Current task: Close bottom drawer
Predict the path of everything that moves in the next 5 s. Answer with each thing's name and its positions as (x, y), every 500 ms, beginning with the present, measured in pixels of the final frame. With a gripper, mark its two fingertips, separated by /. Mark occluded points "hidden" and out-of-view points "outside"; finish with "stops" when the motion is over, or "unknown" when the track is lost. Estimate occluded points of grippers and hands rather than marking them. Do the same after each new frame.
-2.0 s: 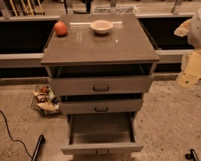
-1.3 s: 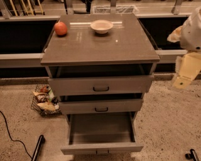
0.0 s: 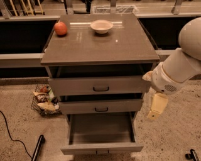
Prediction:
robot gripper with yellow fingers: (143, 78)/(149, 119) (111, 81)/(111, 125) (79, 85)/(74, 130) (89, 92)/(88, 136) (99, 100)/(101, 142) (99, 105)/(103, 145) (100, 110)/(104, 149) (103, 115)/(109, 150) (108, 123)/(115, 155) (109, 132)/(115, 159) (110, 143)/(112, 157)

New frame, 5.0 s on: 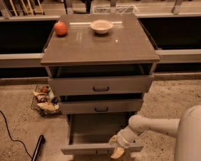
grey drawer with black handle: (102, 133) (102, 133) (102, 133) (102, 133) (102, 132) (102, 131) (102, 130) (101, 126) (101, 125) stops
robot gripper with yellow fingers: (110, 143)/(112, 157) (112, 147)/(114, 156) (114, 152)/(115, 154) (116, 153)/(117, 156) (119, 154)/(120, 157) (118, 151)/(122, 159) (118, 148)/(123, 160) (117, 141)/(128, 160) (118, 138)/(127, 158) (119, 137)/(124, 151) (121, 138)/(122, 141)

